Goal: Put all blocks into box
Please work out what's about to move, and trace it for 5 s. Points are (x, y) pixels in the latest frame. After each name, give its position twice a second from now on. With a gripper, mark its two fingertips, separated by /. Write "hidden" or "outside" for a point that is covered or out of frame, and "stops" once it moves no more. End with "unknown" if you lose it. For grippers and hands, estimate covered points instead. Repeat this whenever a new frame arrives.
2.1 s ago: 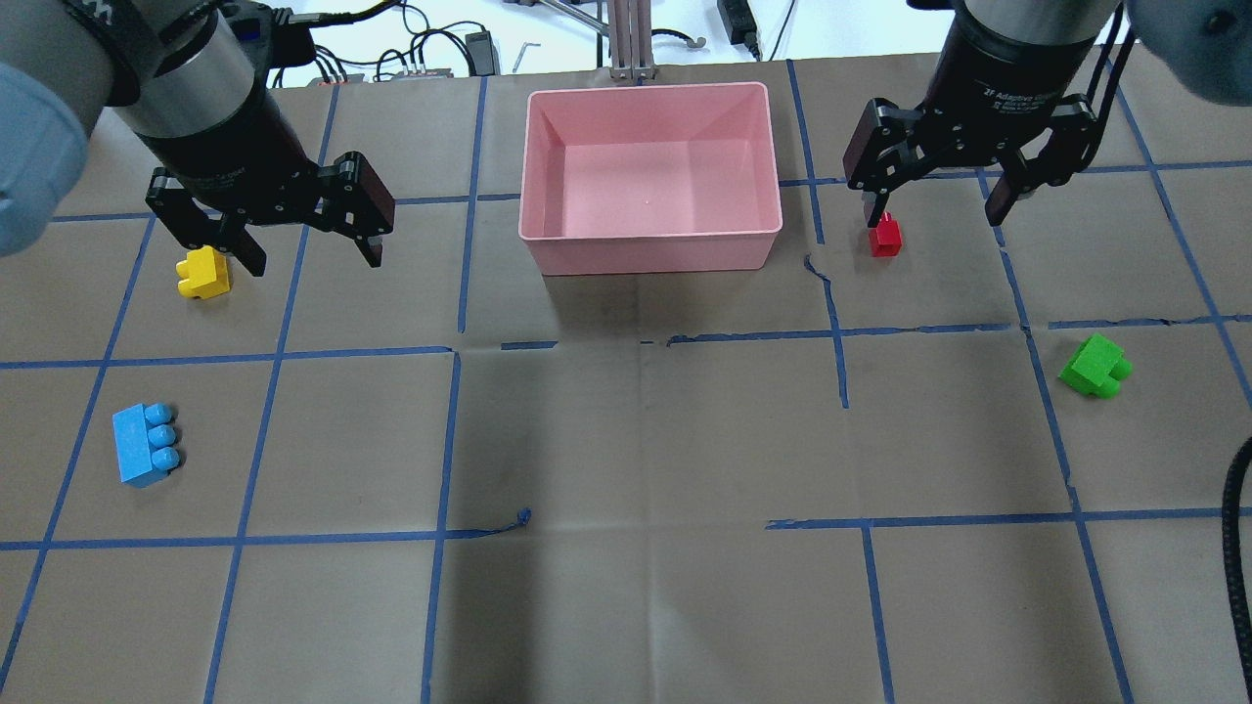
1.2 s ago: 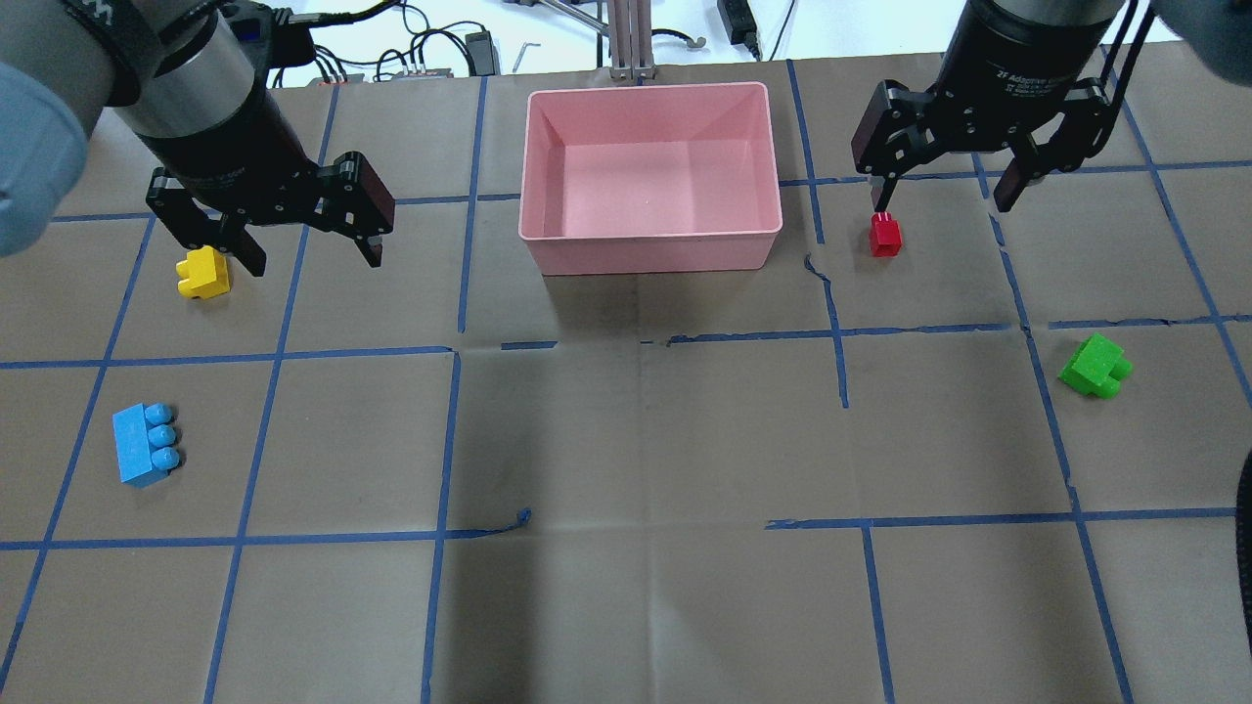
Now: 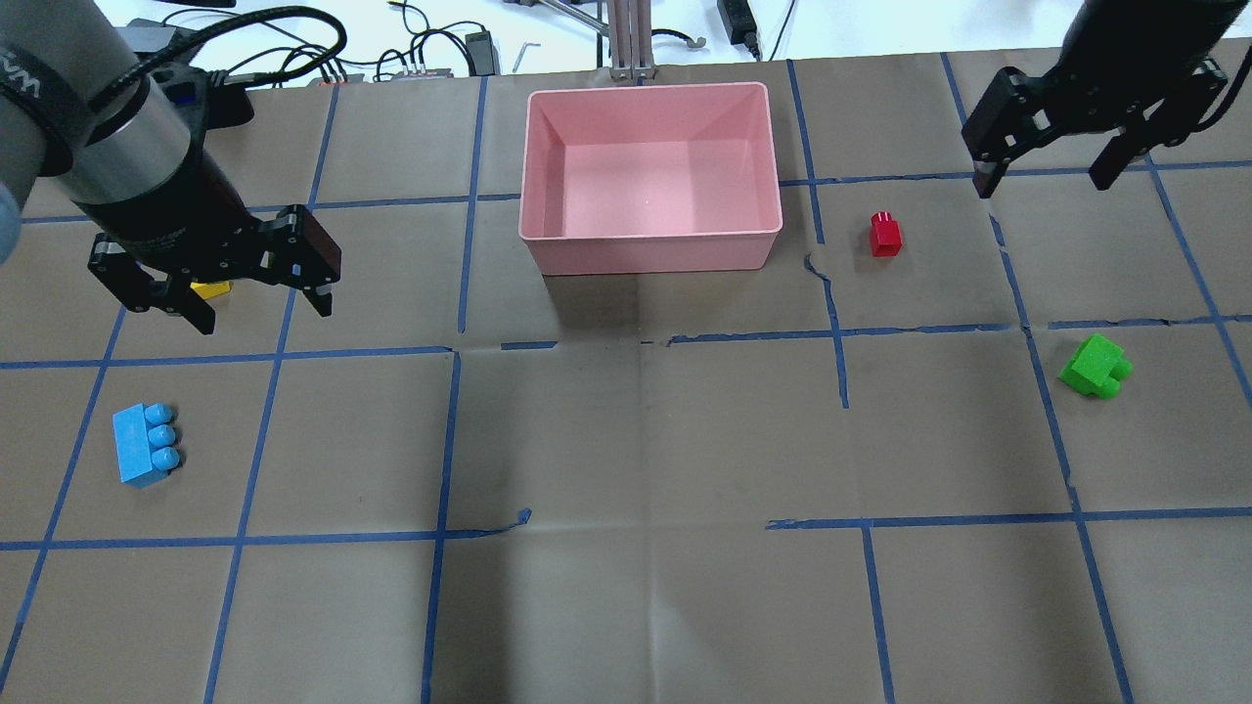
green block: (1095, 366) (1095, 366) (1095, 366) (1095, 366) (1095, 366) (1095, 366) (1095, 366) (1096, 365) (1105, 352) (1122, 300) (1140, 211)
robot's left gripper: (218, 323)/(324, 307) (79, 362)/(185, 334) (36, 424)/(125, 382) (50, 432)/(121, 393) (75, 433)/(143, 395) (93, 435)/(160, 399) (101, 441)/(167, 406) (111, 451)/(176, 416) (113, 451)/(177, 417) (122, 448)/(173, 421) (122, 422)/(165, 396)
robot's right gripper: (981, 192)/(1088, 185) (1120, 207)/(1199, 177) (1248, 227)/outside (1177, 308)/(1219, 265) (1110, 380)/(1147, 336) (1095, 393)/(1127, 348) (1092, 395)/(1123, 350) (1092, 397)/(1122, 353) (1095, 390)/(1118, 357) (1123, 336)/(1153, 305) (1126, 234)/(1170, 214)

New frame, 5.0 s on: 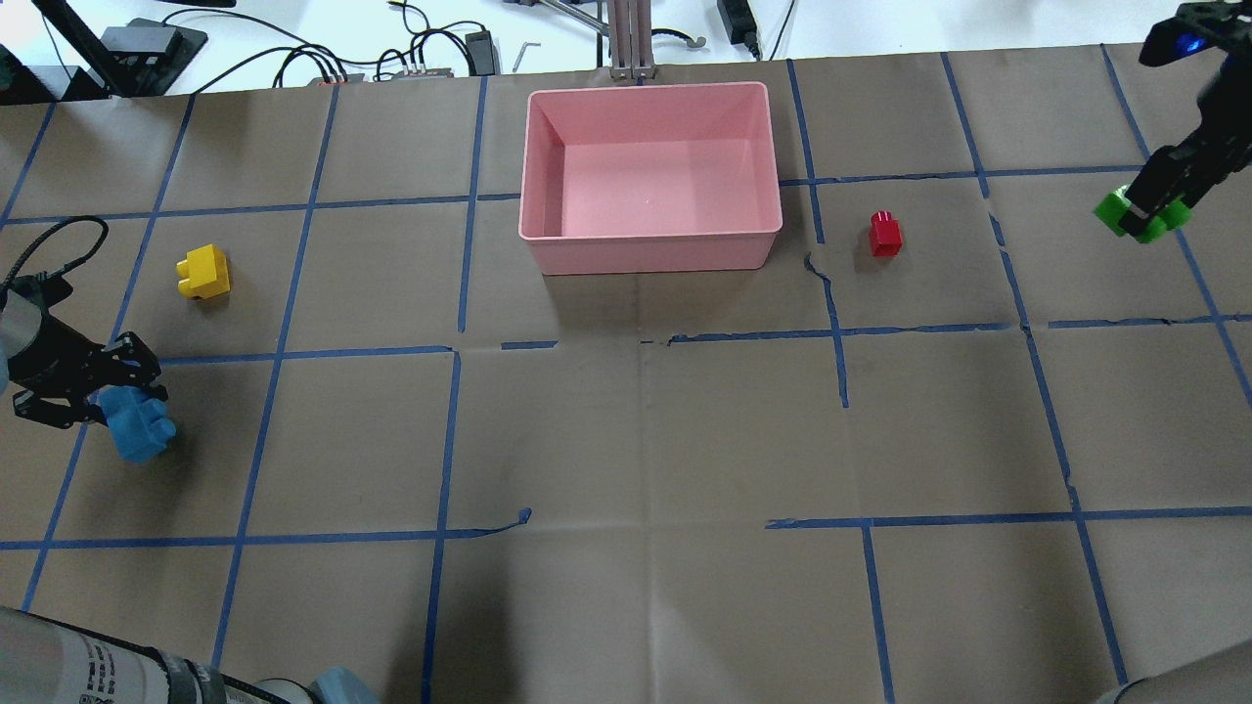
blue block: (135, 422) (268, 306) (402, 190) (538, 123) (615, 153) stops
green block: (1140, 211) (1036, 190) (932, 170) (910, 168) (909, 168) (895, 166) (813, 151) (700, 147) (649, 178) (634, 207) (634, 207)
robot's left gripper: (122, 422)/(165, 396) (219, 325)/(253, 289) (382, 207)/(401, 162) (521, 118)/(526, 72) (601, 117)/(597, 55) (555, 141)/(561, 78) (385, 163)/(425, 111) (220, 187)/(283, 160) (175, 238)/(239, 220) (167, 271)/(230, 253) (163, 285)/(225, 265)
robot's right gripper: (1126, 234)/(1170, 214) (1012, 183)/(1073, 177) (889, 183)/(954, 184) (870, 184)/(935, 184) (869, 184)/(934, 184) (866, 180)/(930, 180) (780, 166)/(840, 164) (658, 156)/(710, 155) (633, 169)/(692, 167) (671, 135)/(744, 134) (791, 91)/(878, 91)

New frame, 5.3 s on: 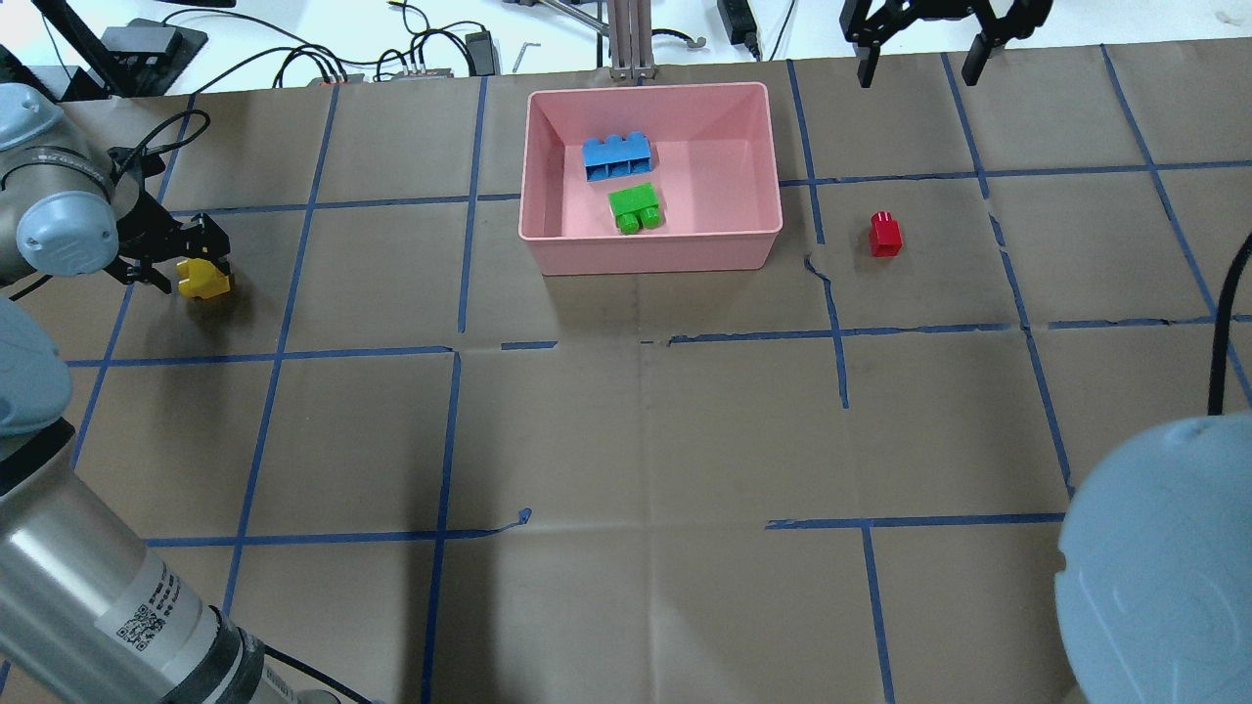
yellow block: (203, 276) (198, 278) (234, 198) (336, 160) (456, 173) (576, 186) (580, 190) (569, 192) stops
red block: (884, 235) (884, 235) (884, 235) (884, 235) (884, 235) (884, 235) (889, 234) (891, 214) (889, 172) (846, 139) (747, 133)
robot's left gripper: (166, 287)/(224, 268) (176, 275)/(216, 261) (227, 193)/(269, 178) (400, 133)/(445, 124) (534, 126)/(579, 123) (558, 131)/(613, 133) (531, 130)/(603, 134) (458, 130)/(543, 136) (362, 193)/(458, 195) (310, 255)/(407, 251) (288, 262)/(387, 261)
robot's right gripper: (865, 86)/(960, 85) (892, 124)/(980, 124) (870, 178)/(946, 178) (856, 196)/(923, 192) (858, 213)/(922, 208) (863, 226)/(909, 222) (872, 229)/(899, 227) (882, 205)/(904, 204) (898, 155)/(922, 153) (833, 128)/(859, 128) (719, 123)/(743, 124)

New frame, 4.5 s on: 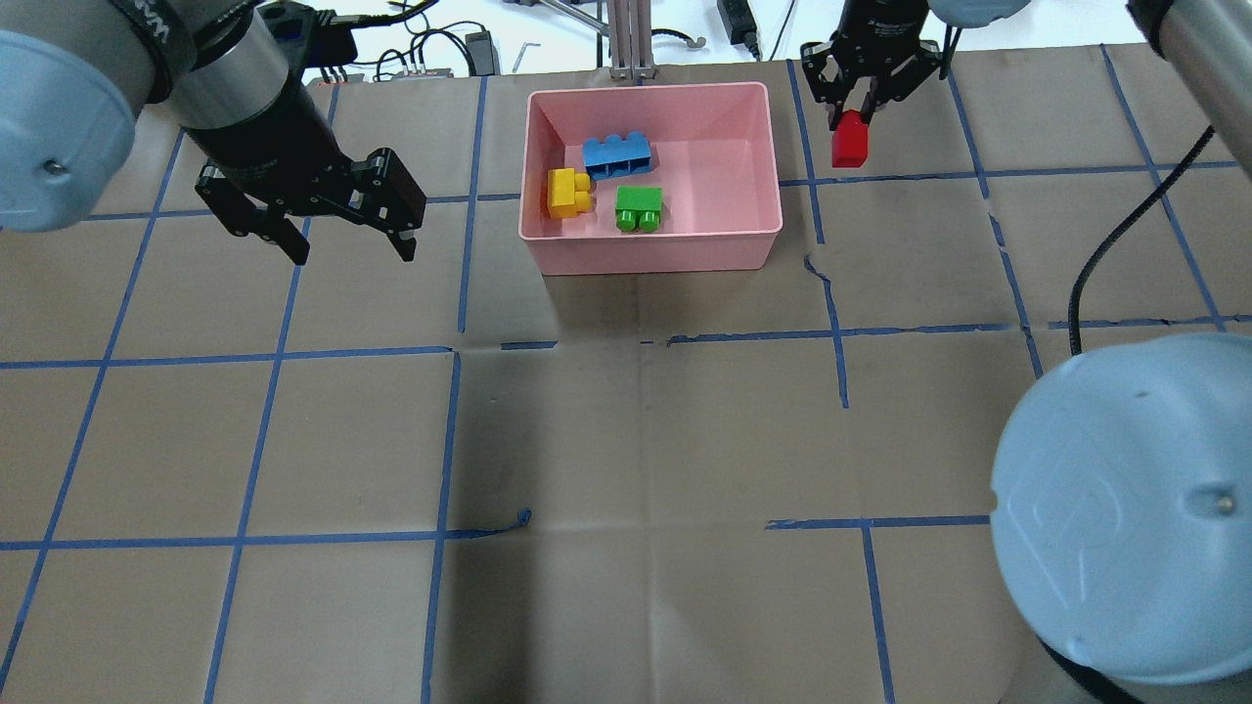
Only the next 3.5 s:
red block: (849, 139) (751, 133) (711, 160) (724, 203) stops
robot's left gripper: (311, 255)/(408, 250) (288, 262)/(387, 261) stops
robot's right gripper: (837, 129)/(863, 129) (721, 122)/(745, 123) (694, 146)/(719, 146) (679, 136)/(748, 136) (731, 126)/(812, 127) (840, 180)/(937, 181) (859, 232)/(967, 238) (850, 241)/(959, 246)

